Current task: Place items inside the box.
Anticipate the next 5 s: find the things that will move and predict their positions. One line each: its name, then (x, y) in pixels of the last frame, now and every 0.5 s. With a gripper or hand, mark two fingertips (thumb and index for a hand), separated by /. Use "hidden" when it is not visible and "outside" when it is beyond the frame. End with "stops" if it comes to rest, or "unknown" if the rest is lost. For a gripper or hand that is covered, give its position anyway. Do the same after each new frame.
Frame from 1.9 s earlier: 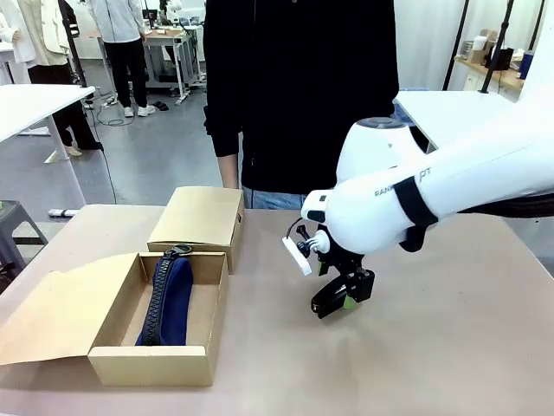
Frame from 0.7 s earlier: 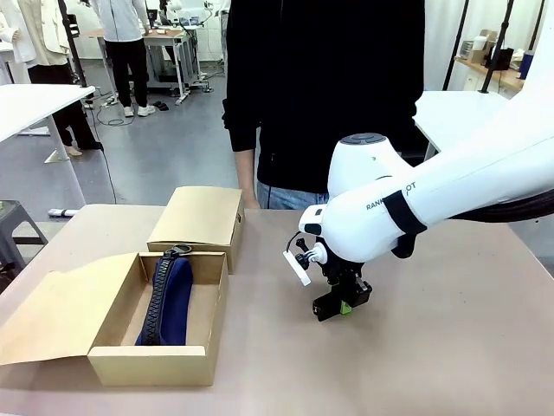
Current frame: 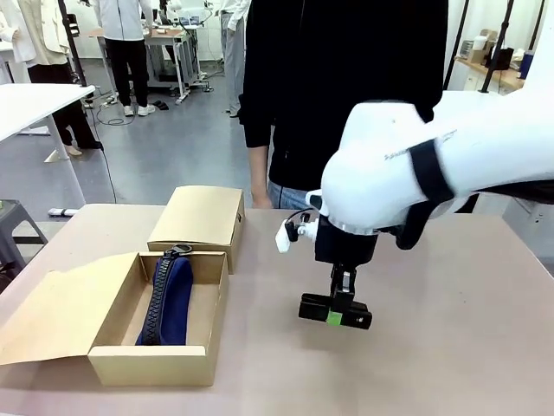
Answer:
black stapler: (335, 312) (351, 328) (337, 325) (322, 320) (319, 321) (302, 310) (256, 285) (207, 266) (171, 273) (177, 282) (184, 285)
hand on the left: (272, 222)/(266, 237) (279, 224)/(274, 239) (282, 224)/(277, 240) (282, 224)/(276, 240) (280, 224)/(275, 240) (279, 224)/(274, 239) outside outside outside outside outside
robot's right gripper: (330, 306)/(330, 320) (354, 322)/(338, 332) (346, 321)/(328, 331) (331, 316)/(311, 323) (331, 316)/(311, 323) (319, 311)/(298, 315) (259, 280)/(237, 286) (217, 262)/(192, 267) (182, 269)/(158, 274) (195, 282)/(173, 284) (199, 285)/(172, 287)

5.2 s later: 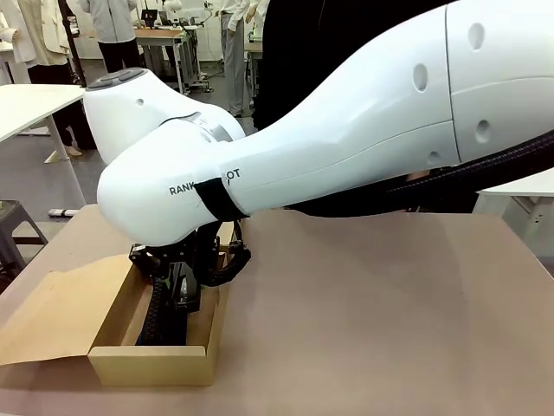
black stapler: (186, 285) (199, 317) (202, 323) stops
hand on the left: outside outside outside (282, 223)/(277, 238) (288, 223)/(283, 238) (290, 223)/(285, 238) (282, 223)/(277, 238) (275, 223)/(270, 238) (269, 224)/(263, 239) (265, 226)/(260, 241) (264, 226)/(259, 241)
robot's left gripper: outside outside outside outside outside outside outside outside outside outside outside/(35, 247)
robot's right gripper: (208, 282)/(163, 285) (209, 280)/(162, 283) (213, 268)/(161, 268) (257, 233)/(206, 214) (407, 264)/(385, 237) (466, 233)/(461, 199) (506, 230)/(508, 198) (495, 233)/(495, 202) stops

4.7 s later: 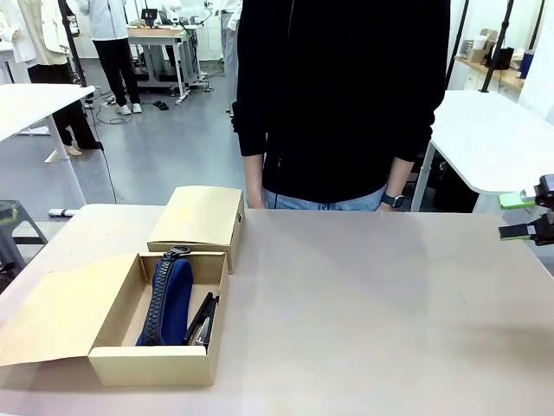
robot's left gripper: outside/(10, 214) outside/(37, 250) outside/(10, 232) outside/(19, 240) outside/(11, 254) outside/(13, 297) outside/(18, 305) (5, 348)/(28, 308) outside/(20, 302) outside/(16, 304) (6, 347)/(31, 306)

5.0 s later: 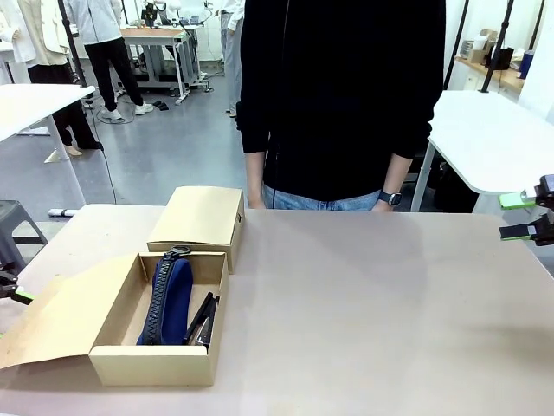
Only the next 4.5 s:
black stapler: (203, 323) (221, 324) (226, 325) (226, 325) (226, 325) (226, 325) (226, 325) hidden hidden hidden
cardboard box with hinged lid: (127, 317) (137, 316) (136, 313) (135, 306) (140, 299) (165, 300) (183, 312) stops
blue zippered pencil case: (168, 302) (184, 304) stops
hand on the left: (265, 224)/(260, 239) (266, 224)/(261, 240) (266, 224)/(261, 240) (265, 224)/(260, 240) (264, 224)/(259, 240) (265, 224)/(260, 240) (265, 224)/(260, 240) (265, 223)/(259, 238) (264, 221)/(259, 237) (259, 180)/(262, 197)
hand on the right: (368, 226)/(370, 242) (369, 227)/(371, 243) (369, 228)/(371, 243) (369, 228)/(371, 243) (369, 228)/(371, 243) (369, 228)/(371, 243) (368, 227)/(371, 242) (368, 225)/(371, 241) (370, 222)/(372, 237) (384, 189)/(384, 201)
robot's left gripper: (6, 347)/(31, 306) (27, 350)/(55, 310) (30, 346)/(60, 305) (39, 320)/(64, 278) (49, 247)/(59, 211) (123, 230)/(132, 198) (198, 293)/(211, 259) (224, 304)/(233, 270) (202, 267)/(211, 239) (42, 221)/(76, 220)

